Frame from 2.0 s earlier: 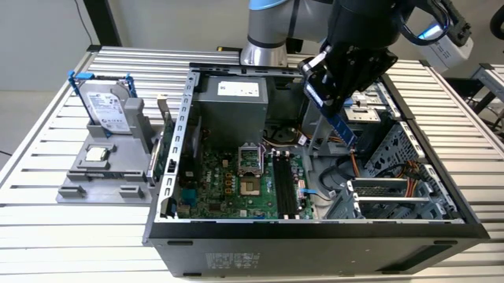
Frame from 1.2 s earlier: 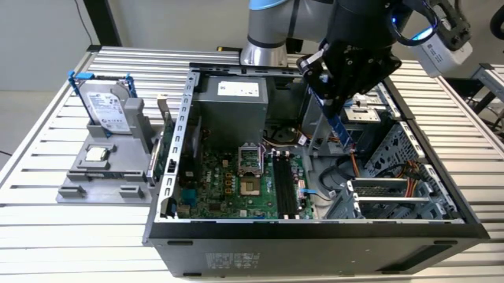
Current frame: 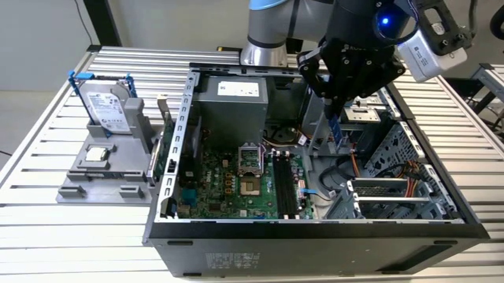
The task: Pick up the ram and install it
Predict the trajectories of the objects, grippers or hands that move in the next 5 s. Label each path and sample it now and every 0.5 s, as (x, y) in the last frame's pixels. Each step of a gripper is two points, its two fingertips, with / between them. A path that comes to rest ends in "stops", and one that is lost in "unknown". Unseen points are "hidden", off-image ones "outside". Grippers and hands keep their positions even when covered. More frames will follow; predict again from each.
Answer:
RAM stick: (331, 115) (331, 115) (331, 116) (330, 116) (330, 117) (330, 122) (328, 126) (327, 130) (326, 132) stops
gripper: (331, 114)/(331, 114) (331, 115)/(331, 115) (331, 115)/(331, 115) (331, 115)/(331, 115) (331, 116)/(331, 116) (329, 120)/(329, 120) (328, 123)/(328, 123) (326, 127)/(326, 127) (325, 130)/(325, 130) stops

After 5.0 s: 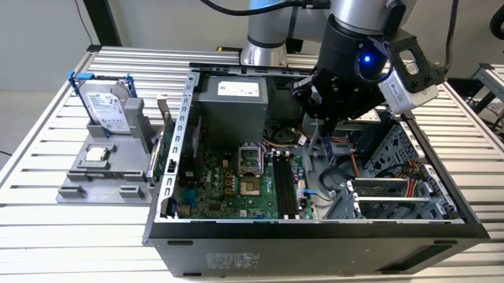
RAM stick: (325, 134) (324, 138) (322, 142) (320, 146) (320, 150) (319, 152) (316, 154) (313, 157) (311, 160) (308, 163) (306, 166)
gripper: (324, 132)/(324, 132) (323, 135)/(323, 135) (321, 139)/(321, 139) (320, 143)/(320, 143) (318, 146)/(318, 146) (318, 148)/(318, 148) (316, 150)/(316, 150) (313, 154)/(313, 154) (309, 157)/(309, 157) (307, 160)/(307, 160) (306, 163)/(306, 163)

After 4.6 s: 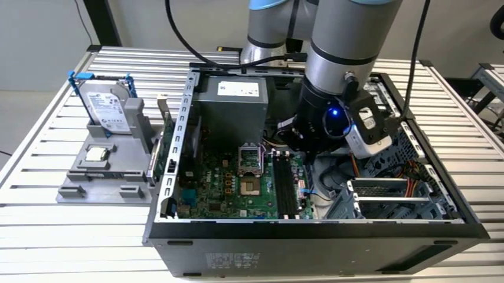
RAM stick: (308, 164) (306, 167) (304, 170) (302, 173) (300, 176) (298, 178) (297, 179) (296, 181) stops
gripper: (307, 160)/(307, 160) (306, 163)/(306, 163) (304, 166)/(304, 166) (303, 169)/(303, 169) (302, 173)/(302, 173) (299, 175)/(299, 175) (297, 176)/(297, 176) (296, 176)/(296, 176) stops

